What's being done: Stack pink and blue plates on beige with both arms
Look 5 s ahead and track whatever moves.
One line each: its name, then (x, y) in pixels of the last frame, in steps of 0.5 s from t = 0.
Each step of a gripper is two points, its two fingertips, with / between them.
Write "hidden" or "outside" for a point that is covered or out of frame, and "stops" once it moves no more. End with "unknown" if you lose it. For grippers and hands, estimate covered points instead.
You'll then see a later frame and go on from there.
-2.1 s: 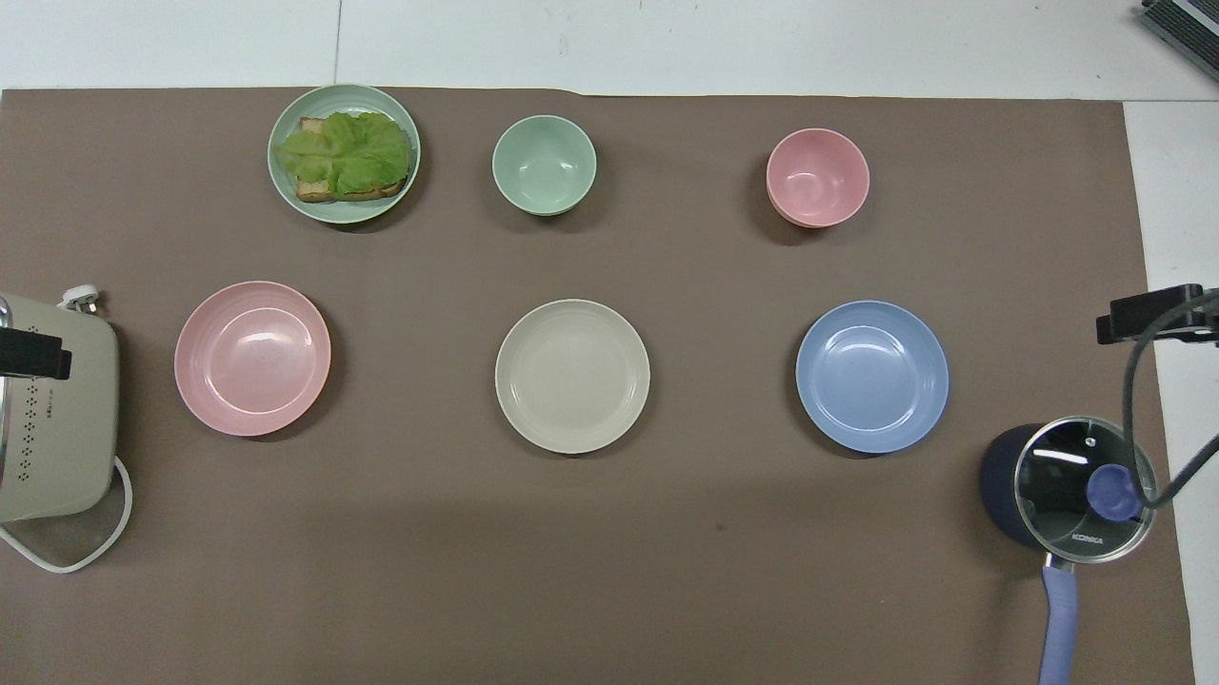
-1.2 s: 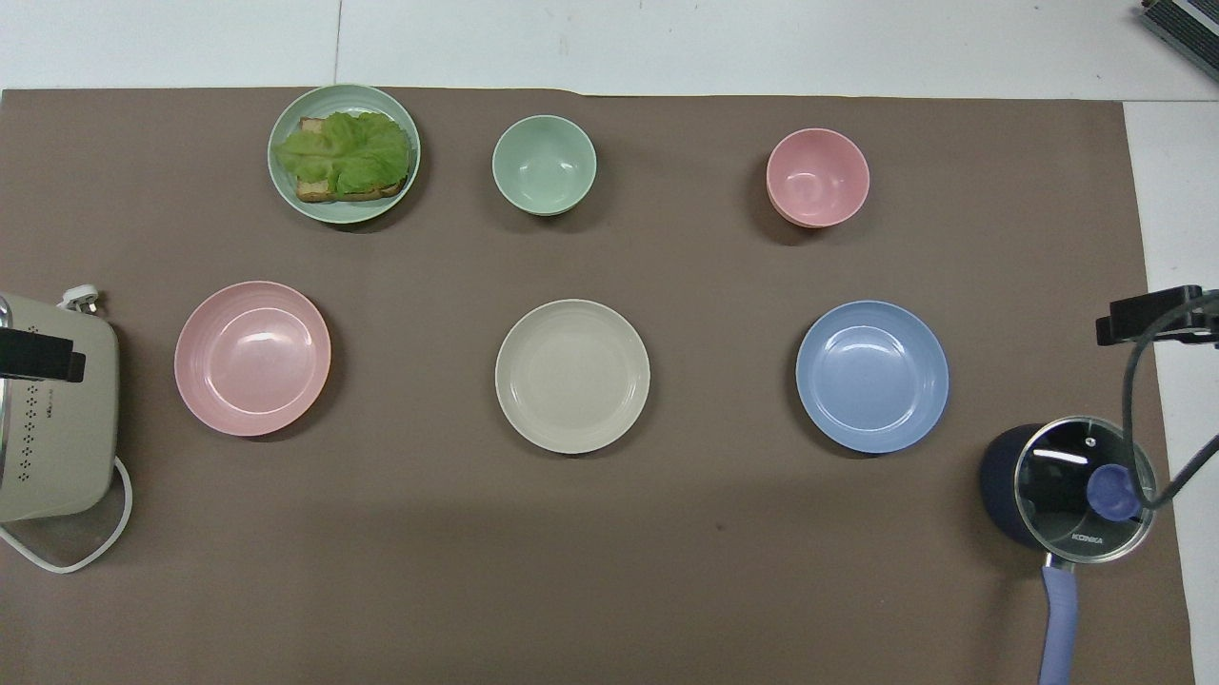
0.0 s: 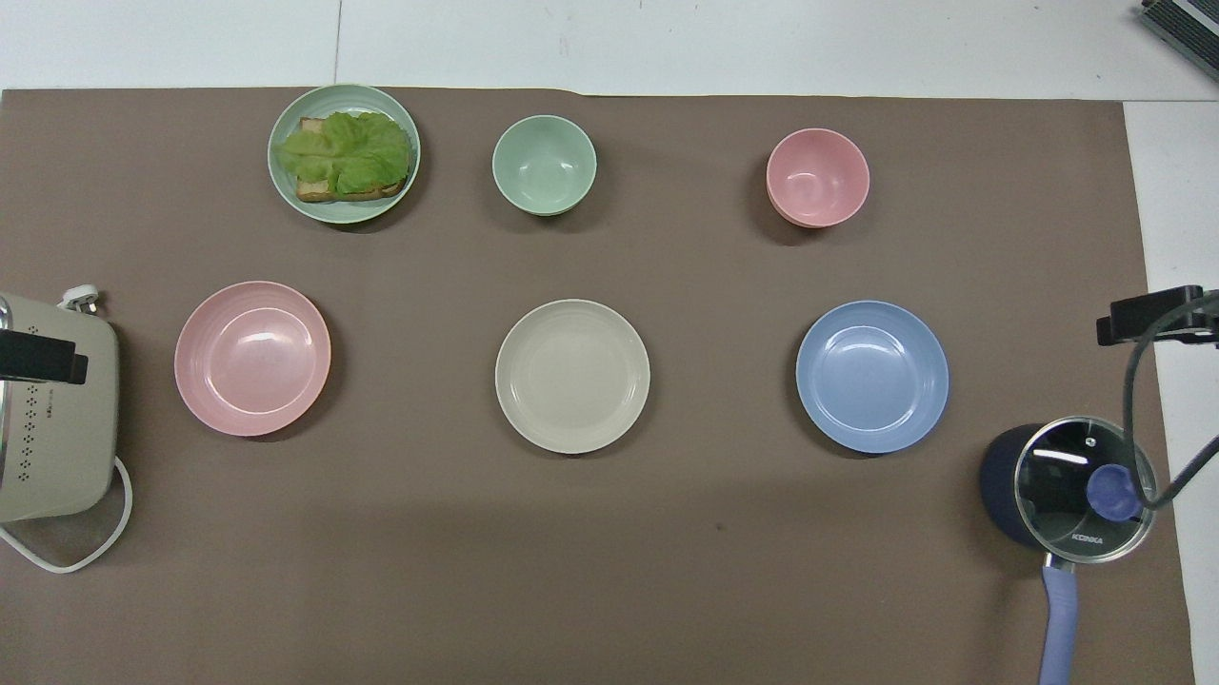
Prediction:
pink plate: (251, 358) (251, 358) (251, 358) (251, 358) (251, 358) (251, 358) (251, 358) (254, 359) (264, 366) (285, 373) (365, 373)
robot's left gripper: (70, 369)/outside (85, 368)/outside (133, 354)/(35, 360) (154, 349)/(68, 356) (193, 352)/(116, 359) (205, 367)/(132, 375) (215, 377)/(147, 386) (213, 383)/(172, 389) (198, 382)/(187, 383) (188, 379)/(184, 380) (282, 378)/(278, 378)

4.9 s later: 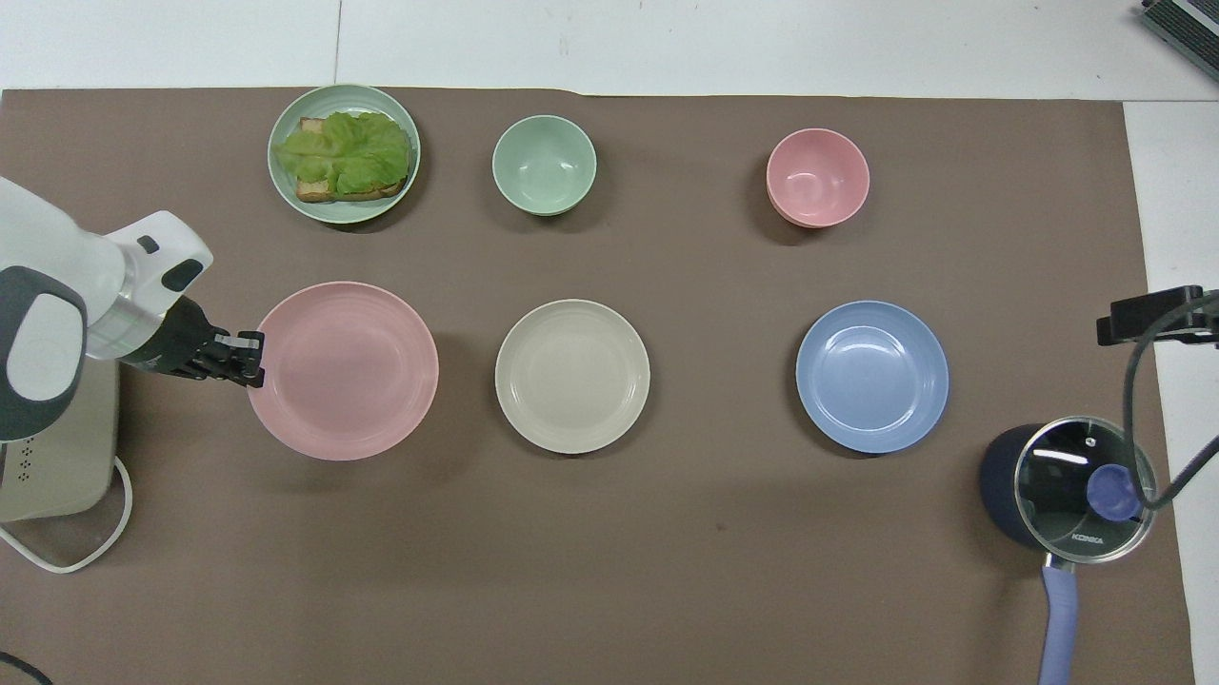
pink plate: (343, 371) (445, 381) (531, 375) (566, 370) stops
robot's left gripper: (254, 376)/(250, 376) (362, 388)/(359, 389) (454, 390)/(450, 390) (492, 385)/(489, 386) (503, 385)/(488, 389) (521, 373)/(456, 391) (409, 335)/(337, 348) (277, 319)/(197, 327) (181, 315)/(88, 317) (137, 323)/(30, 323) (122, 332)/(12, 332)
robot's right gripper: (1217, 334)/(1108, 331) (1217, 334)/(1108, 331) (1217, 334)/(1108, 331) (1217, 334)/(1108, 331) (1217, 334)/(1108, 331) (1217, 334)/(1108, 331) (1217, 324)/(1110, 320) (1093, 332)/(1007, 333) (1026, 348)/(953, 350) (962, 360)/(900, 362) (938, 361)/(913, 363)

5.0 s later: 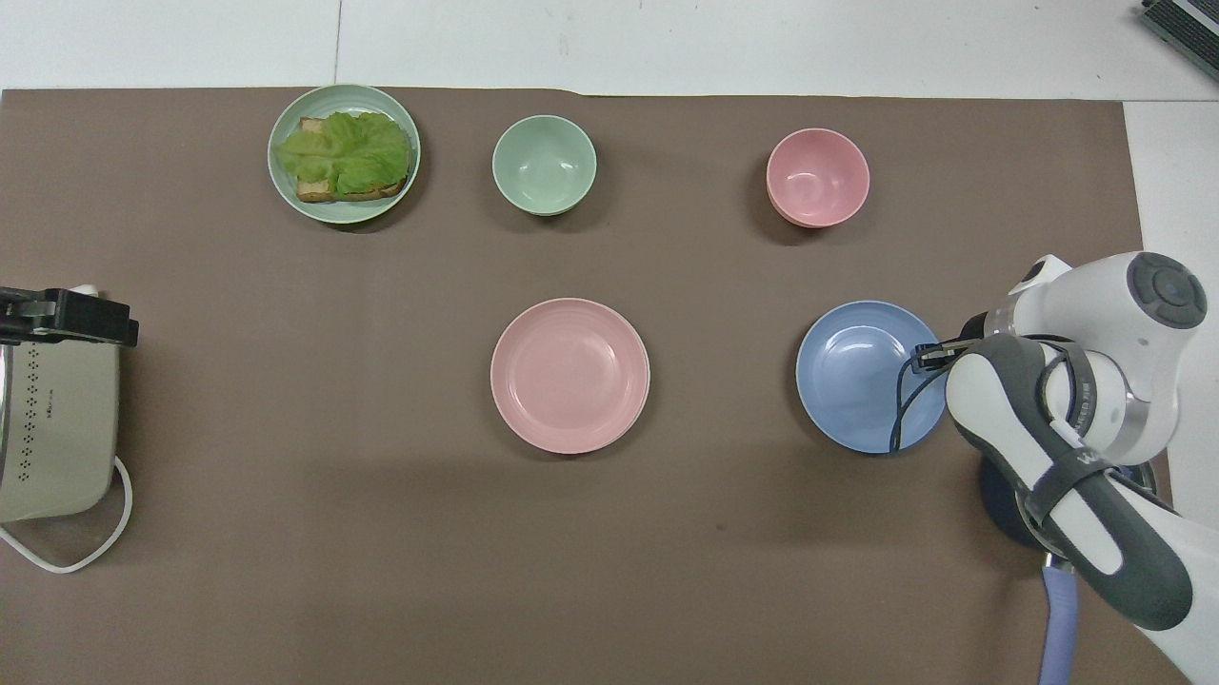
blue plate: (872, 377) (867, 358) (887, 337) (813, 331) (675, 333) (595, 348) (580, 366) (580, 380) (577, 375) stops
robot's right gripper: (940, 361)/(911, 364) (939, 345)/(935, 345) (972, 320)/(968, 321) (912, 322)/(908, 323) (764, 332)/(760, 332) (679, 348)/(675, 348) (649, 366)/(645, 366) (658, 376)/(654, 376) (655, 372)/(651, 372) (650, 371)/(646, 371) (673, 362)/(629, 360)

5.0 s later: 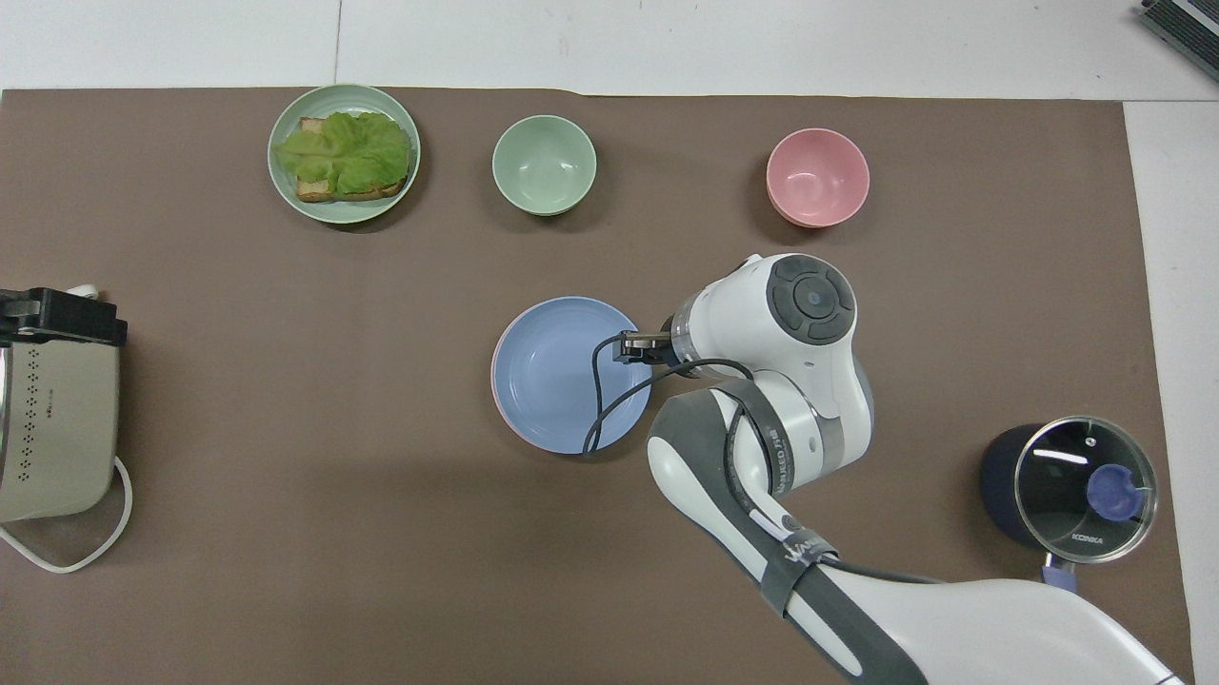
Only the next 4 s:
robot's right gripper: (677, 359)/(628, 357) (821, 296)/(745, 292) (887, 285)/(800, 278) (982, 294)/(881, 280) (1113, 313)/(1003, 293) (1178, 352)/(1068, 335) (1192, 349)/(1082, 333) (1203, 362)/(1091, 353) (1204, 347)/(1091, 338)

